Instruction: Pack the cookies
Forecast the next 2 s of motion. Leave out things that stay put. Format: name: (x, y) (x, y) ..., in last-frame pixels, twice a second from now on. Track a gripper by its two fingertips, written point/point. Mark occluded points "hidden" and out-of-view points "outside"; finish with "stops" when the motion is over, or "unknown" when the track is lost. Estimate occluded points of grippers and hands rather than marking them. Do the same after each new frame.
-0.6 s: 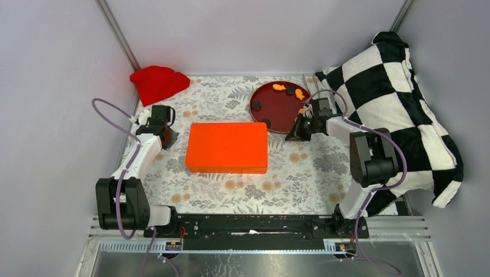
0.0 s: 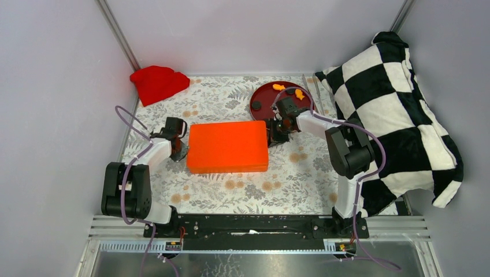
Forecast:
orange box: (228, 146) (233, 146) (239, 147) stops
robot's left gripper: (185, 156)/(185, 156) (196, 158)/(196, 158) (197, 159)/(197, 159) (199, 159)/(199, 159) (191, 138)/(191, 138)
robot's right gripper: (267, 146)/(267, 146) (284, 136)/(284, 136) (282, 132)/(282, 132) (275, 141)/(275, 141) (276, 122)/(282, 122)

